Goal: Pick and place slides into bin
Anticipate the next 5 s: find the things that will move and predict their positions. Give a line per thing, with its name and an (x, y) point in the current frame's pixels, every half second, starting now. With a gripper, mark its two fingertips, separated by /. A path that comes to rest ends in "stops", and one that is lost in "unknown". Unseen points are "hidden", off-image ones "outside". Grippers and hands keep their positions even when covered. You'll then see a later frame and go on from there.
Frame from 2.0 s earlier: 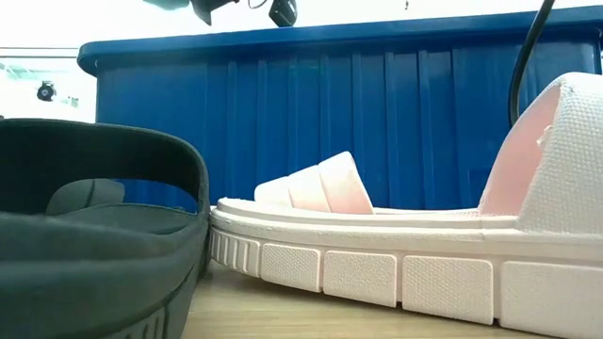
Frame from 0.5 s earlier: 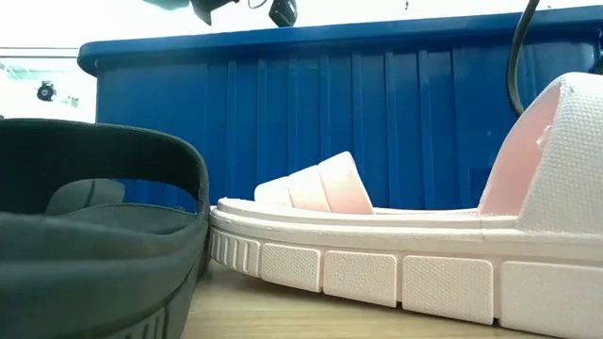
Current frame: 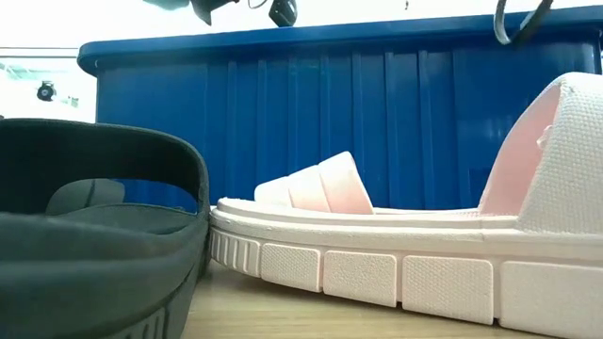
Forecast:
black slide sandal: hidden hidden hidden hidden hidden hidden (397, 3) (413, 10) (408, 18) (384, 20) (364, 21)

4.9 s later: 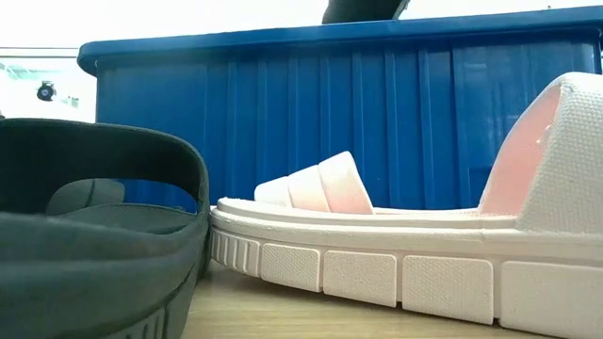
black slide sandal: (361, 21) (377, 23) (377, 23) (369, 23) (361, 23) (353, 24) (343, 24) (339, 24) (339, 25) (340, 28) (338, 30)

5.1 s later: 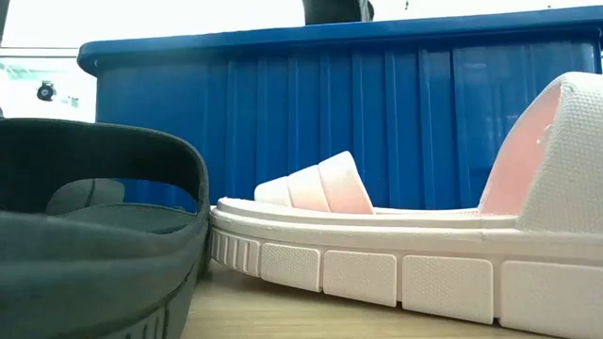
black slide sandal: (337, 30) (328, 29) (320, 31) hidden hidden hidden hidden hidden hidden hidden hidden
left gripper: outside outside outside outside outside (170, 89)/(205, 85) (170, 99)/(204, 94) (170, 114)/(201, 111) (170, 129)/(198, 127) (173, 130)/(202, 128) (183, 129)/(211, 128)

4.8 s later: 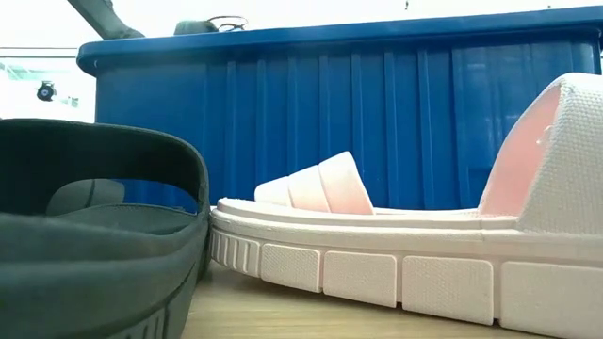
left gripper: (179, 129)/(207, 127) (188, 130)/(217, 128) (200, 132)/(226, 130) (200, 142)/(225, 140) (200, 146)/(224, 144) (207, 139)/(231, 137) (225, 117)/(249, 115) (234, 108)/(257, 106) (234, 112)/(257, 110) (226, 128)/(250, 126) (224, 133)/(248, 131)

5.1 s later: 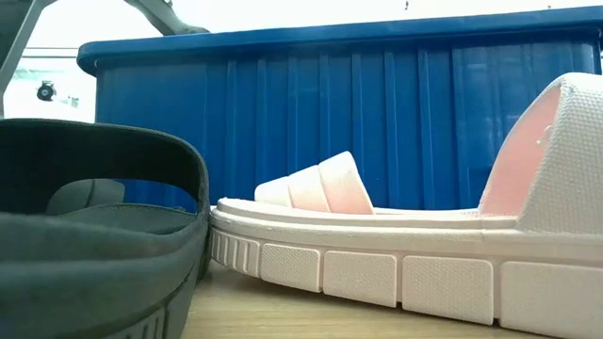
left gripper: (224, 134)/(248, 132) (234, 115)/(257, 113) (233, 99)/(257, 97) (231, 75)/(256, 73) outside outside outside outside outside outside outside

